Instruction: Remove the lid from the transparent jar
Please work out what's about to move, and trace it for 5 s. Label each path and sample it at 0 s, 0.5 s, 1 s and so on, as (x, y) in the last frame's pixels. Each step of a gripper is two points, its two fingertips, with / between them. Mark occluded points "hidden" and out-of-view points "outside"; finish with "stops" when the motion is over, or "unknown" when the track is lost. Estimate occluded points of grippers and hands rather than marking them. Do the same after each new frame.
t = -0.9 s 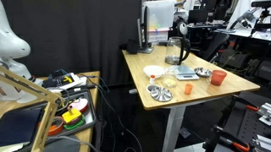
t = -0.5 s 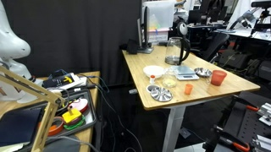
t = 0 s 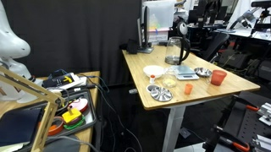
gripper: (210, 24)/(201, 27) (204, 26)/(194, 28) (182, 37)/(172, 41) (180, 38)/(170, 42) (178, 52)/(167, 55) (178, 60)/(168, 62) (178, 64)/(168, 67) (176, 66)/(167, 69) (174, 68)/(168, 70) (172, 68)/(169, 70) (173, 67)/(170, 68)

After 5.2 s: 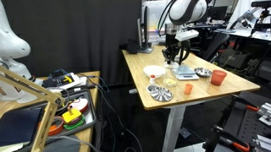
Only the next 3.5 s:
transparent glass jar lid: (171, 65) (179, 55) (185, 56) (188, 63) (187, 71) (189, 78) (190, 83) (190, 86)
gripper: (172, 62)/(169, 64) (179, 49)/(175, 50) (190, 53)/(186, 53) (189, 60)/(185, 61) (189, 69)/(185, 70) (191, 76)/(187, 76) (192, 80)/(187, 81) (195, 77)/(185, 78)

